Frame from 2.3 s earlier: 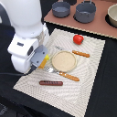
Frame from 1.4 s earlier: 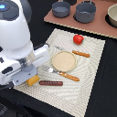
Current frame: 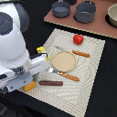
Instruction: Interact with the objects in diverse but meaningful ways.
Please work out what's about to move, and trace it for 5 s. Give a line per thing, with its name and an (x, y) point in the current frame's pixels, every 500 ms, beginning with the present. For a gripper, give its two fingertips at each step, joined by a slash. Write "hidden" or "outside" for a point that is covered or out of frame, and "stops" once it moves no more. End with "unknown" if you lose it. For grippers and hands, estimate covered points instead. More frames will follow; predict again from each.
brown toy sausage: (51, 83) (51, 83) (51, 83) (51, 83) (51, 83) (51, 83) (51, 83) (51, 83) (51, 83) (53, 86) (56, 86)
gripper: (23, 82)/(30, 79) (24, 78)/(30, 75) (33, 70)/(40, 67) (40, 70)/(44, 65) (42, 72)/(45, 66) (48, 75)/(50, 69) (48, 80)/(51, 75) (47, 85)/(49, 79) (47, 86)/(49, 80) (46, 89)/(48, 84) (52, 87)/(54, 81)

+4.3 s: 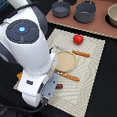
brown toy sausage: (51, 86) (55, 86) (62, 76) hidden (65, 57) (66, 57) (68, 55) (68, 55) (66, 58) (64, 58) (64, 57)
gripper: (46, 89)/(48, 83) (48, 89)/(51, 83) (57, 77)/(59, 71) (63, 64)/(64, 59) (62, 60)/(62, 55) (64, 58)/(63, 53) (66, 57)/(65, 53) (66, 58)/(65, 54) (65, 60)/(64, 55) (70, 55)/(68, 51) (79, 38)/(77, 34)

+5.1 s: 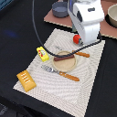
gripper: (80, 37)/(78, 33) (80, 33)/(82, 29) (81, 30)/(84, 27) (82, 30)/(84, 26) (80, 36)/(83, 32) (78, 40)/(81, 37) (77, 43)/(80, 40) (77, 43)/(80, 40) (83, 33)/(86, 30) (85, 11)/(87, 9) outside

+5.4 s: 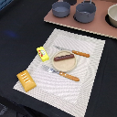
red toy tomato: hidden hidden hidden hidden (63, 0) (62, 2) (62, 6) stops
gripper: outside outside outside outside (64, 1)/outside (64, 4)/(64, 1) (64, 6)/(64, 3) (64, 5)/(64, 2) outside outside outside

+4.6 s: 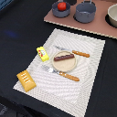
gripper: outside outside (65, 1)/outside (64, 6)/(65, 4) (61, 10)/(63, 8) (59, 10)/(60, 7) (58, 13)/(59, 11) (58, 15)/(59, 12) (58, 15)/(59, 12) (58, 15)/(59, 13) (59, 15)/(60, 12)

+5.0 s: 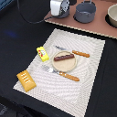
red toy tomato: hidden hidden hidden hidden hidden (52, 13) hidden hidden hidden hidden (39, 33)
small gray pan: (60, 10) (63, 5) hidden (59, 0) (52, 9) (45, 18) (38, 24) (37, 29) (38, 33) stops
gripper: (59, 15)/(60, 12) (61, 7)/(62, 4) outside (57, 2)/outside (50, 13)/(51, 10) (41, 23)/(42, 20) (35, 30)/(35, 26) (35, 34)/(36, 30) (38, 39)/(38, 35) (39, 36)/(39, 32) (41, 18)/(41, 15)

